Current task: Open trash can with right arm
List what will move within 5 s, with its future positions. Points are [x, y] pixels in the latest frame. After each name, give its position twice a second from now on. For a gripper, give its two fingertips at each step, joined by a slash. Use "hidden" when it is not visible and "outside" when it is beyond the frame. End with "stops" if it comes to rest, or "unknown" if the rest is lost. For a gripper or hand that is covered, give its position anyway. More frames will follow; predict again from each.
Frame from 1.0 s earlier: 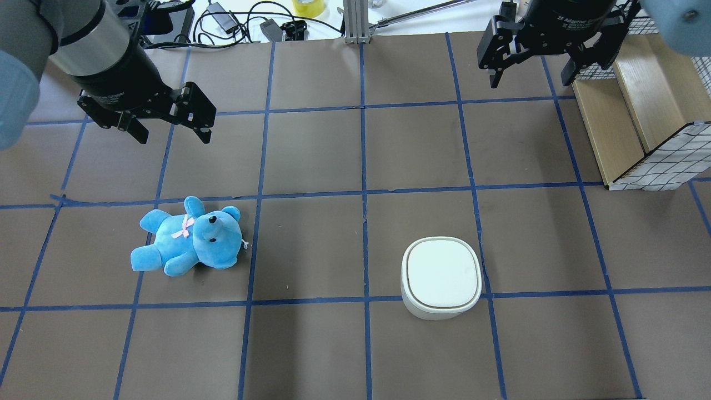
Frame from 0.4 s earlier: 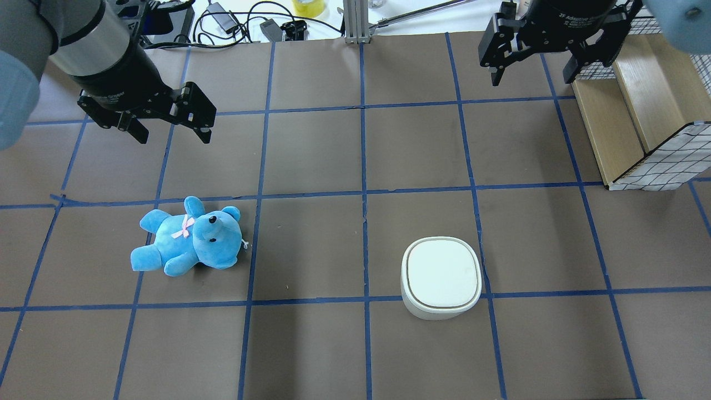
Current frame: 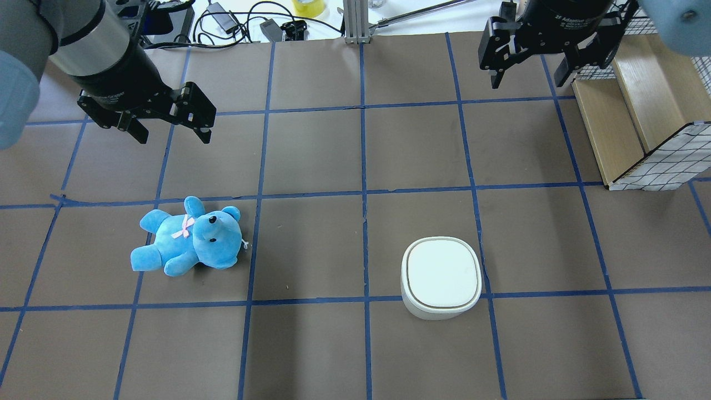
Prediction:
robot's right gripper: [497, 82]/[557, 81] [499, 102]/[530, 102] [473, 184]/[476, 184] [460, 249]/[460, 249] [460, 268]/[460, 268] [452, 245]/[469, 245] [465, 152]/[527, 152] [504, 95]/[572, 95] stops

